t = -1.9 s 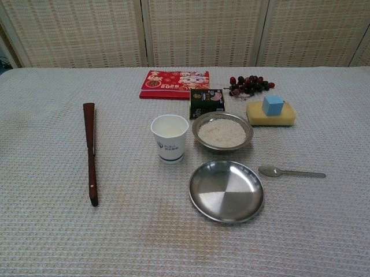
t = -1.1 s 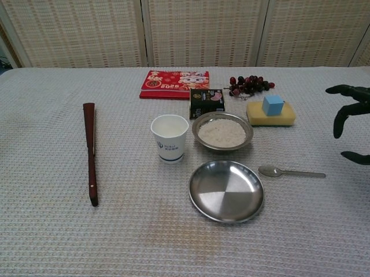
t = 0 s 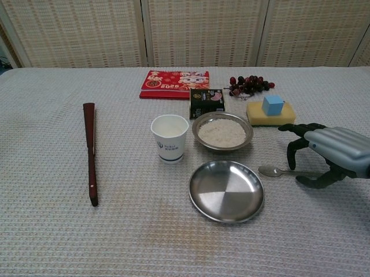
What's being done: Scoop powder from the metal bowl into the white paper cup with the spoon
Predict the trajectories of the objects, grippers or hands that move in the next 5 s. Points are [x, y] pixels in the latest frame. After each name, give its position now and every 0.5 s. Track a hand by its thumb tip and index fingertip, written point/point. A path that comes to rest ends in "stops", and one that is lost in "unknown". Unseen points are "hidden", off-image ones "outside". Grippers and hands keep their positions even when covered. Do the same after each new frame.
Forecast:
translucent plastic spoon: [291, 173] [291, 173] [290, 174] [289, 173] [289, 170] [289, 169] [290, 168] [295, 152] [283, 124] [257, 110] [239, 120]
five-fingered robot hand: [297, 178]/[293, 168] [296, 175]/[292, 168] [294, 177]/[290, 170] [292, 178]/[289, 171] [292, 173]/[289, 167] [292, 173]/[289, 166] [293, 172]/[291, 165] [298, 156]/[296, 149] [288, 127]/[286, 121] [265, 111]/[262, 106] [246, 120]/[243, 115]

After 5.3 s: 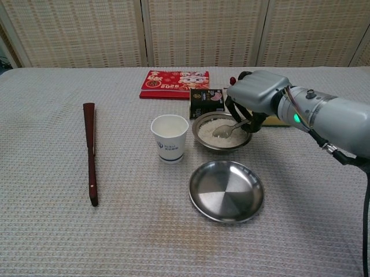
translucent plastic spoon: [236, 126] [235, 132] [238, 128] [242, 124] [242, 122] [232, 111] [204, 106] [184, 112] [183, 116] [185, 107] [206, 103]
five-fingered robot hand: [242, 127]/[239, 121] [238, 134]/[236, 128] [243, 130]/[241, 125] [248, 124]/[247, 120] [248, 122]/[247, 118] [238, 111]/[237, 107] [211, 106]/[210, 102] [191, 112]/[189, 107] [190, 115]/[186, 110] [192, 106]/[187, 100] [212, 104]/[208, 97]

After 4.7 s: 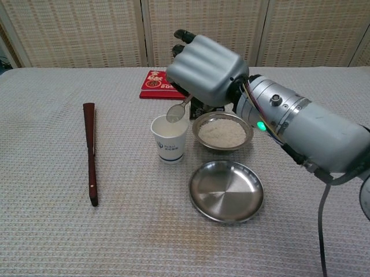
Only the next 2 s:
translucent plastic spoon: [186, 102] [219, 103] [228, 162] [228, 179] [229, 189]
five-fingered robot hand: [193, 101]/[188, 96] [224, 106]/[221, 98] [234, 164]/[230, 157] [235, 177]/[229, 170] [245, 171]/[221, 142]

